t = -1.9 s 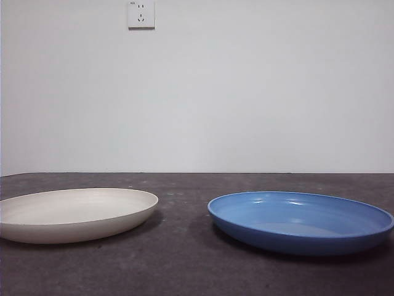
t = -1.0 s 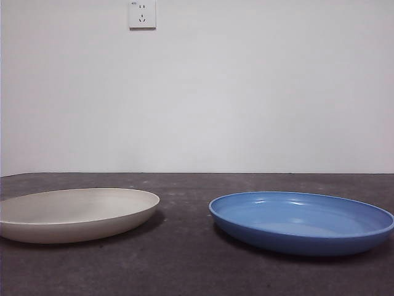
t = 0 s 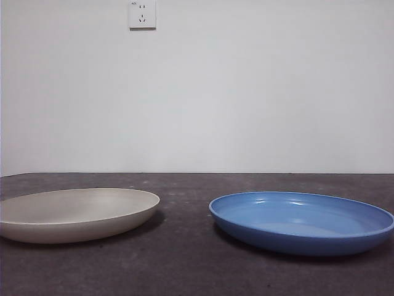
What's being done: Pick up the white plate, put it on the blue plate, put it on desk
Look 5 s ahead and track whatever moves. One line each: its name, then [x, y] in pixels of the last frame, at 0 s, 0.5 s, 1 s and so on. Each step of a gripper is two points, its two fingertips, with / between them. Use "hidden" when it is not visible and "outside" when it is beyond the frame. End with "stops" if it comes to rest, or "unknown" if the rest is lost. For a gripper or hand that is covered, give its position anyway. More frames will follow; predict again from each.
white plate: [73, 215] [73, 215] [73, 215] [73, 215] [73, 215] [73, 215] [75, 215] [83, 193] [141, 140] [249, 112] [301, 178]
left gripper: outside outside outside [54, 159]/[0, 196] [55, 172]/[0, 209] [46, 184]/[0, 214] [28, 200]/[3, 215] [18, 190]/[7, 194] [73, 140]/[63, 145] [171, 122]/[166, 130] [216, 172]/[208, 177]

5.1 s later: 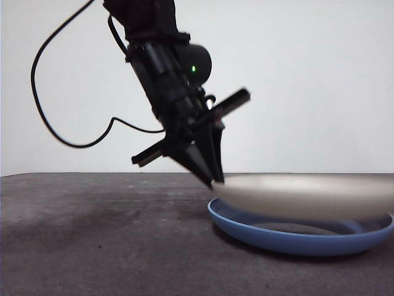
white plate: [307, 197] [303, 208] [300, 212] stops
left gripper: [222, 186]/[212, 189] [221, 191]/[211, 195] [241, 161]/[196, 182] [224, 44]/[166, 84] outside outside outside outside outside outside outside
right gripper: outside outside outside outside outside outside [336, 58]/[393, 90] [327, 114]/[388, 150] [323, 159]/[382, 199] [320, 177]/[378, 212] [330, 191]/[370, 210]

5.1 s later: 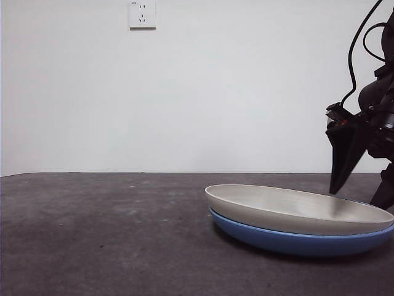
white plate: [299, 212] [299, 212] [298, 210] [287, 193] [250, 175] [204, 180] [193, 198] [191, 204] stops
blue plate: [301, 223] [301, 223] [301, 222] [291, 205] [254, 185] [208, 191] [197, 211] [195, 216] stops
right gripper: [332, 194]/[368, 210] [346, 206]/[366, 211] [359, 215]/[369, 215] [354, 200]/[364, 200] [316, 175]/[325, 174] [272, 180]/[282, 179] [263, 201]/[273, 199] [266, 198]/[305, 206] [281, 97]/[345, 112] outside outside

